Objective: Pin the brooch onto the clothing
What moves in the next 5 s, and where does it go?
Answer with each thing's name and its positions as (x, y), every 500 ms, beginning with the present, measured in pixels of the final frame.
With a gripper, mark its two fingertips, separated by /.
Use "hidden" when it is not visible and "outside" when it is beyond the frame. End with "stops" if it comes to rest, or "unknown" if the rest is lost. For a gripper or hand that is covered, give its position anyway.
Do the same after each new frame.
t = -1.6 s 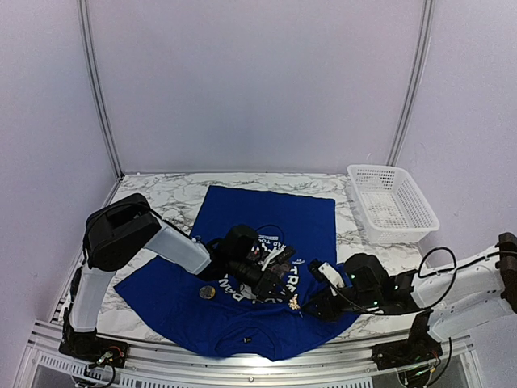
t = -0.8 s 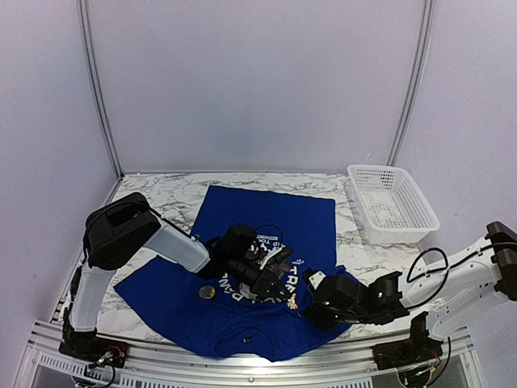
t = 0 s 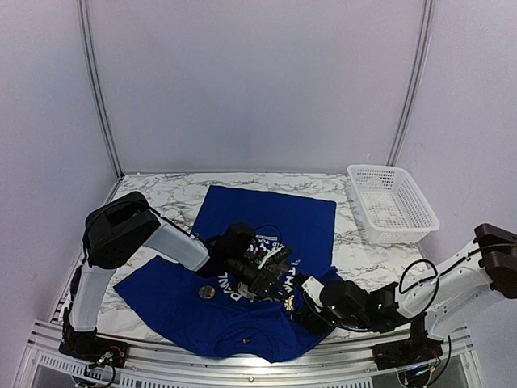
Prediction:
robot's left gripper: (287, 298)/(287, 298) (287, 298)/(287, 298) (287, 297)/(287, 297) (287, 297)/(287, 297) (286, 297)/(286, 297) (286, 297)/(286, 297) (287, 296)/(287, 296) (287, 297)/(287, 297) (279, 290)/(284, 293) (273, 298)/(285, 316) (275, 301)/(282, 316)
robot's right gripper: (292, 317)/(304, 305) (284, 318)/(294, 306) (291, 316)/(298, 306) (296, 311)/(303, 302) (297, 303)/(302, 300) (291, 303)/(294, 302) (289, 304)/(291, 303) (289, 305)/(289, 305) (289, 309)/(289, 309) (287, 308)/(287, 308) (286, 304)/(286, 304)

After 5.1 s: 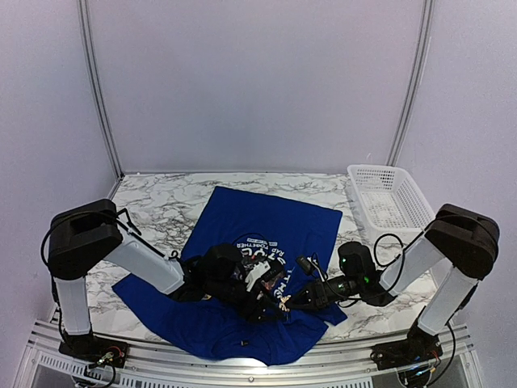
gold brooch: (284, 304) (284, 303) (284, 301) (284, 299) (284, 292) (284, 281) (283, 280) (282, 283) stops
robot's left gripper: (276, 304)/(283, 317) (278, 307)/(283, 319) (280, 307)/(282, 312) (281, 310)/(281, 310) (282, 301)/(283, 302) (282, 292)/(282, 293) (280, 293)/(281, 294) (279, 295)/(280, 295) stops
robot's right gripper: (286, 304)/(286, 304) (286, 303)/(286, 303) (285, 303)/(285, 303) (285, 303)/(285, 303) (288, 296)/(290, 294) (289, 299)/(293, 291) (294, 300)/(298, 289) (290, 305)/(294, 292) (285, 308)/(288, 295) (280, 304)/(282, 294) (281, 303)/(282, 297)

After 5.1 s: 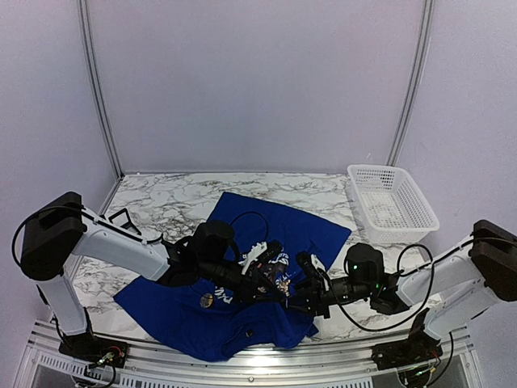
robot's right gripper: (282, 303)/(282, 297) (282, 305)/(282, 296) (281, 301)/(282, 292) (280, 299)/(280, 293) (280, 293)/(280, 289) (278, 290)/(278, 288) (278, 288)/(278, 287) (277, 287)/(277, 287) (277, 288)/(277, 288) (278, 293)/(278, 292) (278, 296)/(278, 295)

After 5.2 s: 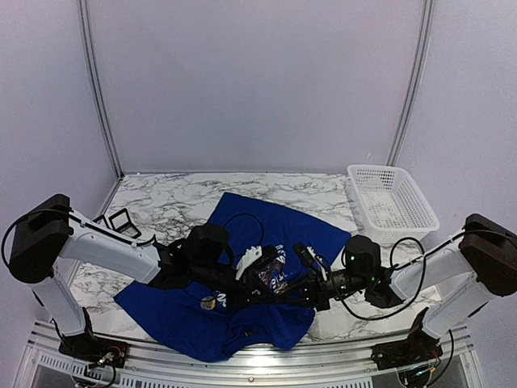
robot's right gripper: (278, 297)/(278, 296) (278, 295)/(278, 295) (280, 288)/(278, 284) (290, 293)/(285, 281) (288, 302)/(286, 281) (282, 305)/(283, 283) (279, 300)/(279, 287) (280, 293)/(279, 285) (279, 289)/(279, 283) (279, 281)/(279, 278) (285, 285)/(284, 282)

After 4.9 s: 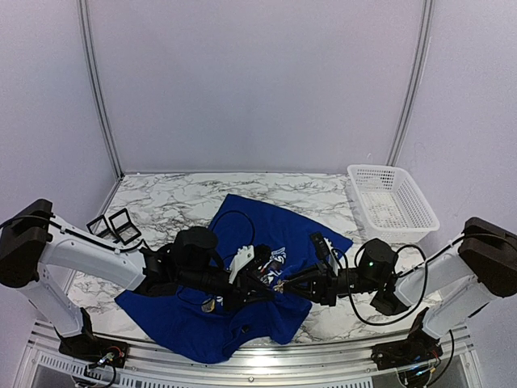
robot's right gripper: (284, 285)/(284, 282) (287, 289)/(285, 281) (282, 304)/(278, 288) (275, 301)/(274, 292) (276, 295)/(275, 291) (274, 297)/(274, 297) (275, 295)/(274, 291) (276, 288)/(276, 287) (274, 287)/(274, 287) (270, 289)/(270, 289) (271, 297)/(269, 284)

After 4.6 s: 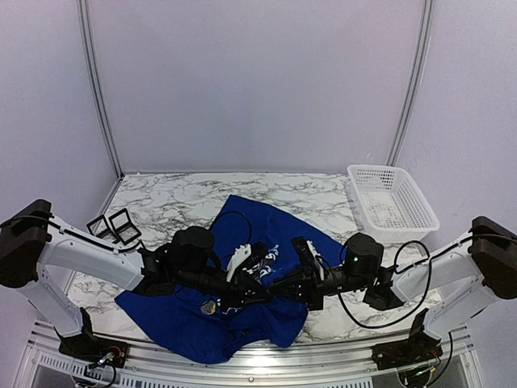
gold brooch: (272, 287) (274, 285) (276, 284) (276, 282) (275, 276) (274, 274) (271, 269) (270, 267) stops
robot's left gripper: (271, 298)/(271, 299) (273, 294)/(273, 295) (273, 293)/(273, 294) (273, 293)/(273, 293) (272, 285)/(272, 286) (271, 285)/(272, 285) (267, 276)/(268, 276) stops
robot's right gripper: (269, 290)/(269, 290) (274, 298)/(272, 283) (282, 301)/(281, 285) (274, 290)/(273, 281) (277, 278)/(278, 274) (281, 282)/(283, 275) (279, 277)/(282, 271) (273, 278)/(277, 270) (271, 273)/(273, 268) (268, 268)/(271, 264) (270, 265)/(270, 264)

